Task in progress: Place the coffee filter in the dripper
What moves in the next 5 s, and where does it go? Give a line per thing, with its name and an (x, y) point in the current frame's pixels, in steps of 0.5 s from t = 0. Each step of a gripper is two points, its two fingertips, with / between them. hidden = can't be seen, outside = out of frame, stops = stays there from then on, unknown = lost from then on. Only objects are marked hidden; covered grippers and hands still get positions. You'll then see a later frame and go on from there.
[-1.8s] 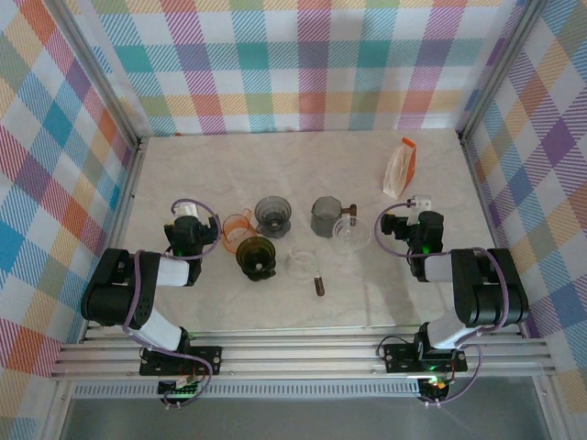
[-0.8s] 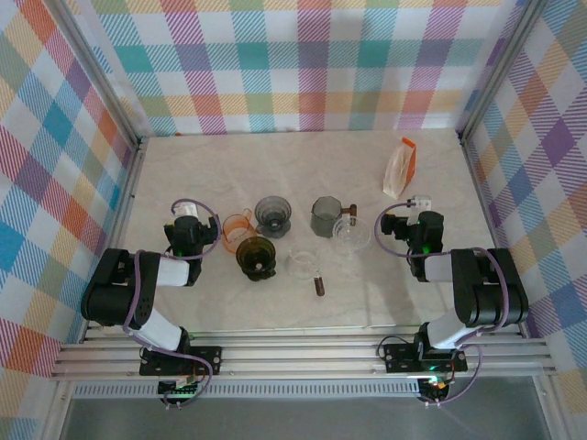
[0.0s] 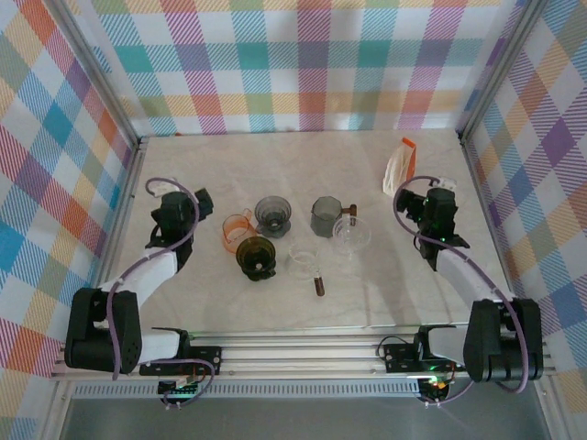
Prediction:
robot's left gripper: (168, 206)/(198, 193) (187, 210)/(206, 186) (221, 231)/(241, 216) (225, 246)/(244, 232) (226, 248)/(245, 234) (226, 249)/(246, 234) (226, 249)/(246, 234) stops
robot's right gripper: (407, 192)/(438, 203) (387, 196)/(409, 212) (321, 251)/(345, 245) (307, 279)/(327, 266) (310, 274)/(318, 268) (313, 285)/(317, 281) (310, 293)/(325, 277) (352, 240)/(377, 238) (351, 242)/(372, 245) (342, 252)/(361, 252) (350, 260)/(364, 260)

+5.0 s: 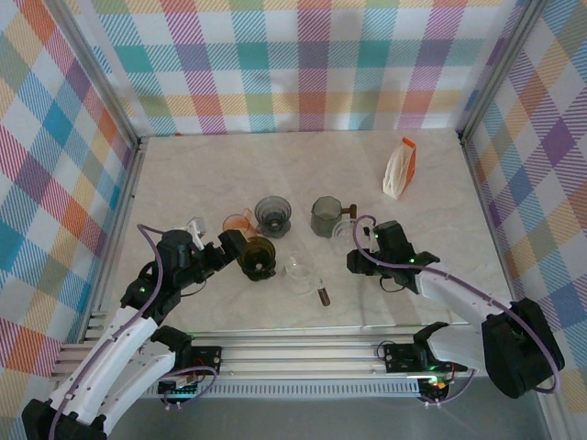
clear dripper: (349, 238) (351, 239) (351, 237) (329, 233) (298, 249) (298, 252) stops
robot's right gripper: (350, 260)/(364, 260) (352, 259)/(358, 258) (357, 260)/(361, 259) (331, 256)/(334, 254) (313, 272)/(316, 269) (315, 273)/(318, 270) (313, 276)/(321, 269) (308, 273)/(331, 255) (356, 211)/(380, 210) (391, 181)/(406, 186) (403, 156)/(415, 161)

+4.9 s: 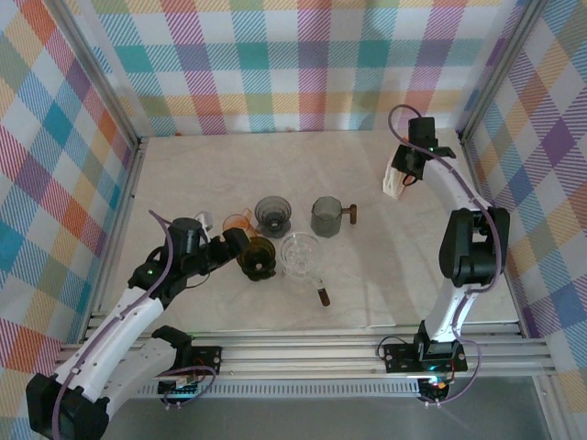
orange and white filter pack: (400, 169) (399, 169) (397, 169) (389, 173) (379, 178) stops
white paper coffee filter: (396, 172) (395, 173) (395, 173) (387, 176) (378, 180) (377, 182) (377, 182) (377, 182) (377, 182) (377, 182) (372, 185)
robot's right gripper: (402, 161)/(414, 165) (410, 148)/(420, 152) (409, 154)/(413, 155) (407, 156)/(407, 156) (388, 160)/(388, 160) (384, 166)/(394, 164) (379, 151)/(388, 151) (369, 168)/(374, 167) (373, 166)/(377, 166) (375, 170)/(376, 170) (377, 163)/(377, 163)

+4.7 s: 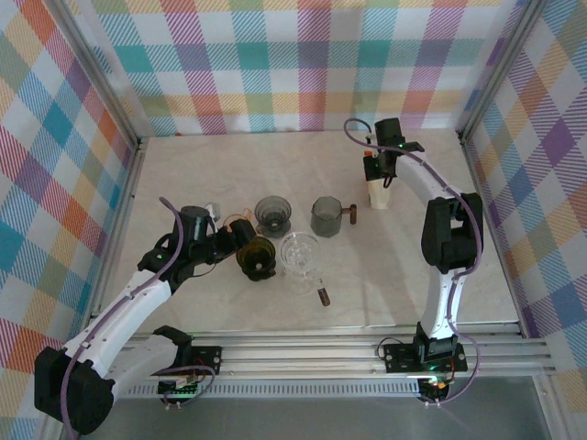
white paper coffee filter: (377, 182) (368, 186) (360, 190) (351, 193) (334, 216) (317, 239) (308, 252) (313, 250) (307, 249) (302, 248) (299, 247)
robot's left gripper: (236, 243)/(254, 231) (236, 244)/(254, 231) (237, 242)/(255, 230) (234, 239)/(251, 228) (230, 242)/(248, 233) (233, 243)/(251, 234) (255, 244)/(273, 238) (263, 238)/(282, 235) (268, 240)/(284, 238) (276, 243)/(284, 242) (277, 243)/(284, 243)
robot's right gripper: (375, 169)/(375, 169) (379, 156)/(379, 156) (385, 148)/(385, 148) (361, 183)/(362, 183) (328, 241)/(329, 241) (315, 236)/(315, 236) (318, 234)/(318, 234) (321, 227)/(322, 227) (315, 233)/(316, 233) (312, 235)/(313, 234) (307, 238)/(328, 227)

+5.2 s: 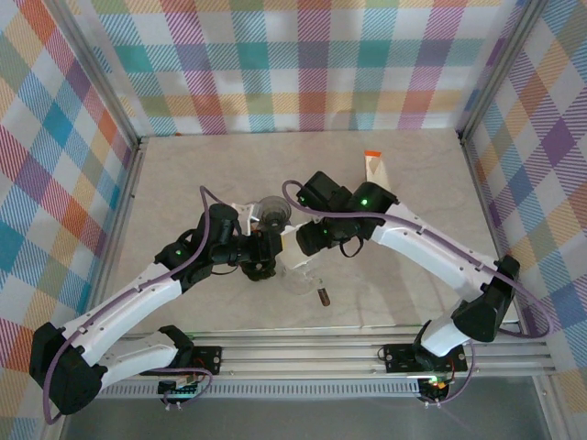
robot's right gripper: (307, 243)/(328, 232) (316, 245)/(329, 239) (306, 245)/(327, 235) (300, 247)/(322, 237) (304, 254)/(325, 244) (304, 257)/(325, 248) (303, 257)/(325, 248) (303, 257)/(325, 248) (304, 248)/(328, 239) (313, 250)/(335, 242) (315, 247)/(340, 238)

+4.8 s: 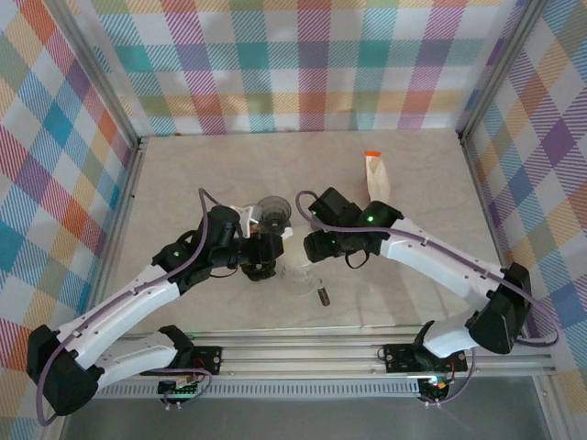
orange glass pitcher: (238, 232) (238, 232) (238, 232) (238, 232) (238, 232) (238, 232) (229, 237) (219, 242) (204, 250) stops
robot's left gripper: (273, 247)/(284, 245) (263, 241)/(278, 239) (230, 254)/(247, 250) (233, 268)/(248, 264) (230, 243)/(245, 238) (230, 220)/(247, 215) (233, 213)/(247, 210) (231, 222)/(241, 220) (204, 236)/(214, 234) (210, 227)/(229, 221) (257, 237)/(277, 235)
robot's right gripper: (313, 249)/(337, 241) (322, 239)/(348, 230) (339, 272)/(363, 263) (343, 286)/(366, 278) (343, 290)/(365, 282) (341, 293)/(363, 284) stops

